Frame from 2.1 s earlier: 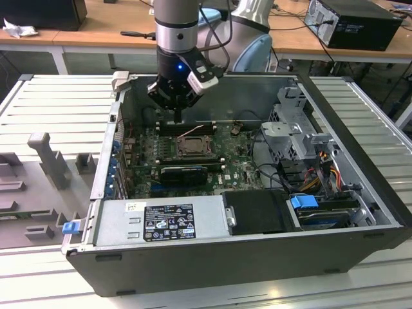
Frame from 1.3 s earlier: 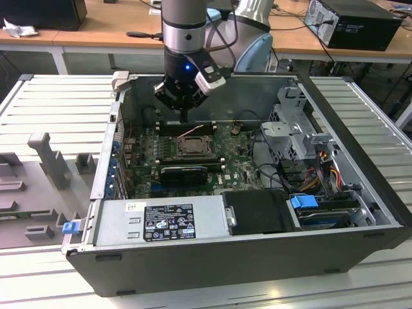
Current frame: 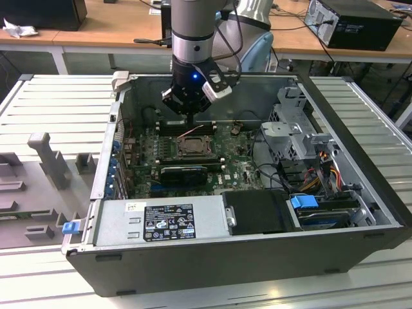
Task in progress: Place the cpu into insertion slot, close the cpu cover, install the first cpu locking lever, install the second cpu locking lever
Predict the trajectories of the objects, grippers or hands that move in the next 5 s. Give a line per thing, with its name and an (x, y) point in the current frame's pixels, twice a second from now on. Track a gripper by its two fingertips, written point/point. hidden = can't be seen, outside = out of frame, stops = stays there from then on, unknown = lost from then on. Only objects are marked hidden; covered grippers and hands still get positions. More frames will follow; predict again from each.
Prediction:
gripper: (189, 125)/(189, 125) (190, 126)/(190, 126) (193, 127)/(192, 127) (194, 127)/(194, 127) (196, 127)/(196, 127) (197, 127)/(196, 127) (197, 128)/(197, 128) (197, 129)/(197, 129) (198, 130)/(198, 130) stops

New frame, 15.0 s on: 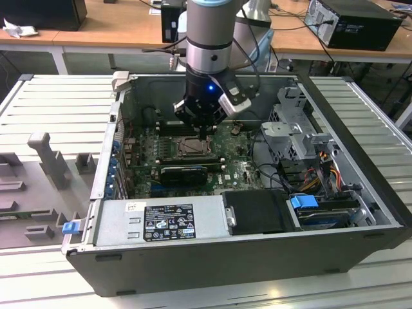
gripper: (202, 139)/(202, 139) (203, 146)/(202, 146) (202, 145)/(202, 145) (202, 149)/(201, 149) (198, 148)/(197, 148) (192, 149)/(192, 149) (190, 152)/(190, 152) (190, 156)/(189, 156) (186, 159)/(186, 159) (183, 156)/(183, 156) (181, 155)/(181, 155)

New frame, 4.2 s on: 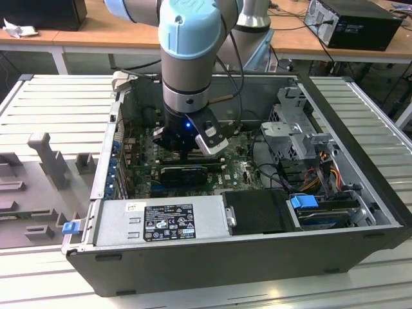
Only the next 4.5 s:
gripper: (184, 158)/(184, 158) (182, 155)/(182, 155) (181, 156)/(181, 156) (179, 156)/(179, 156) (177, 156)/(177, 156) (177, 157)/(177, 157) (177, 156)/(177, 156) (177, 156)/(177, 156) stops

